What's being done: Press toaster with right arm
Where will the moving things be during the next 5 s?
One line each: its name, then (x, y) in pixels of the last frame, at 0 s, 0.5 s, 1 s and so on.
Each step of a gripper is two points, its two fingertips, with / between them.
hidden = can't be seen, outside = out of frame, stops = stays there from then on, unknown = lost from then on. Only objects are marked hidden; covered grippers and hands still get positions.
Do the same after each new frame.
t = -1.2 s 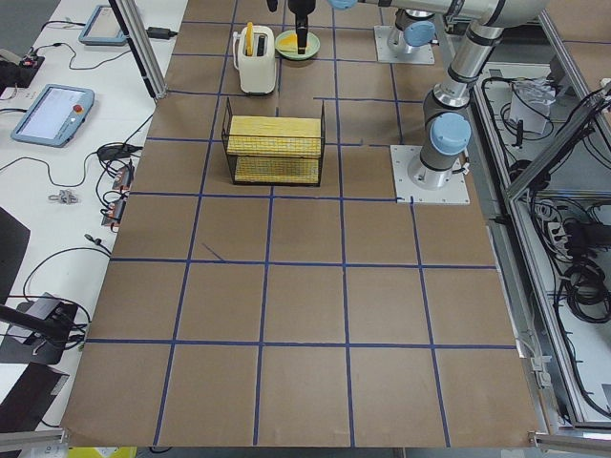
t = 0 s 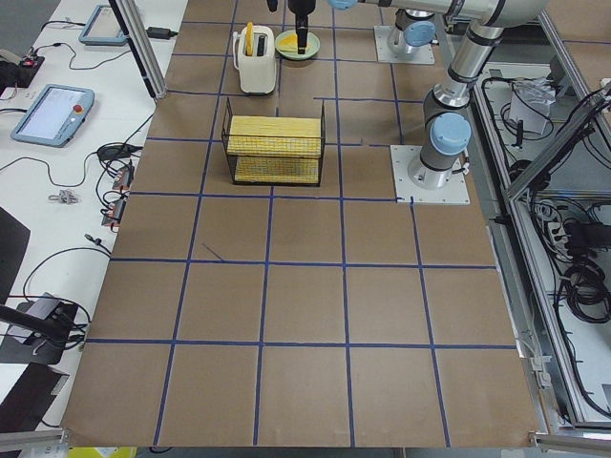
left gripper: outside outside outside outside outside (256, 8)/(258, 8) (256, 14)/(257, 14) (255, 22)/(257, 22) (255, 30)/(257, 30) (256, 34)/(258, 34) (256, 36)/(258, 36)

